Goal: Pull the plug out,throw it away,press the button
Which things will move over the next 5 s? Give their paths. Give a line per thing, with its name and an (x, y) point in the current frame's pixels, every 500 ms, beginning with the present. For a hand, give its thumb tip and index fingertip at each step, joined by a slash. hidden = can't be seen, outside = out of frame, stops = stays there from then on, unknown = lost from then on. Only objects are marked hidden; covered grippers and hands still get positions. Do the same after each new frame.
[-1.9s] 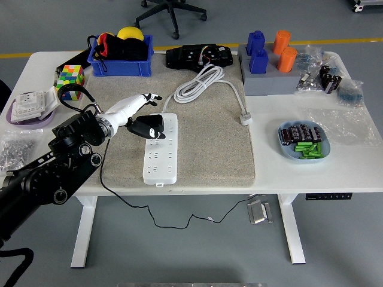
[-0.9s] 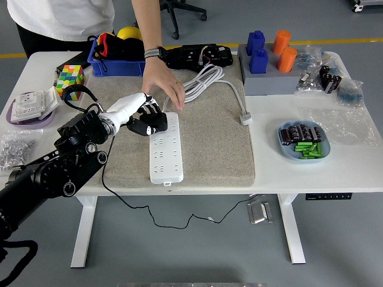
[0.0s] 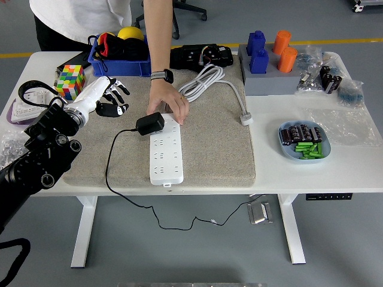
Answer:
black power adapter plug: (150, 124) (150, 124) (150, 124) (150, 124) (151, 125) (145, 119) (131, 116) (125, 124) (122, 126) (121, 126) hidden
left white and black robot hand: (127, 106)/(129, 94) (141, 111)/(144, 97) (153, 121)/(154, 99) (156, 128)/(157, 104) (157, 127)/(161, 110) (151, 120)/(154, 104) (136, 117)/(138, 101) (131, 124)/(132, 106) (139, 118)/(138, 85) (155, 116)/(158, 99) (156, 117)/(163, 109)
human hand with wristwatch on the right: (149, 114)/(178, 122) (149, 113)/(178, 122) (151, 113)/(179, 122) (152, 112)/(179, 122) (152, 112)/(179, 121) (150, 115)/(179, 122) (149, 120)/(180, 122) (149, 117)/(180, 122) (158, 113)/(181, 120) stops
human hand on the left: outside outside outside (7, 5)/(3, 9) outside outside outside outside (4, 12)/(1, 16) (7, 14)/(3, 18) (8, 14)/(5, 19)

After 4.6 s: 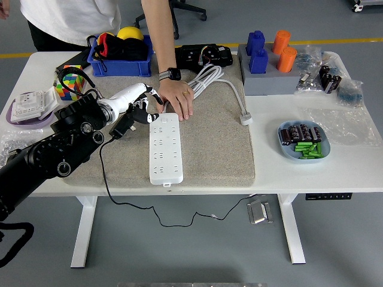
left white and black robot hand: (158, 115)/(162, 103) (156, 117)/(163, 110) (155, 118)/(164, 116) (154, 121)/(164, 119) (156, 122)/(166, 120) (130, 97)/(136, 88) (102, 78)/(103, 59) (73, 82)/(62, 52) (64, 80)/(52, 50) (66, 83)/(54, 53) (64, 83)/(52, 54)
human hand with wristwatch on the right: (160, 112)/(181, 120) (160, 112)/(181, 120) (160, 112)/(181, 120) (160, 112)/(181, 120) (161, 112)/(183, 120) (86, 60)/(98, 67) (26, 18)/(31, 24) outside outside outside outside

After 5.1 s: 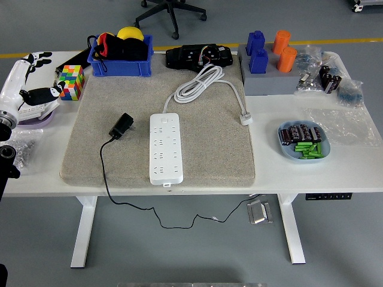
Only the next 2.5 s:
left white and black robot hand: (63, 83)/(51, 54) (63, 84)/(51, 56) (64, 91)/(53, 63) (59, 109)/(49, 83) (54, 135)/(46, 111) (60, 136)/(53, 113)

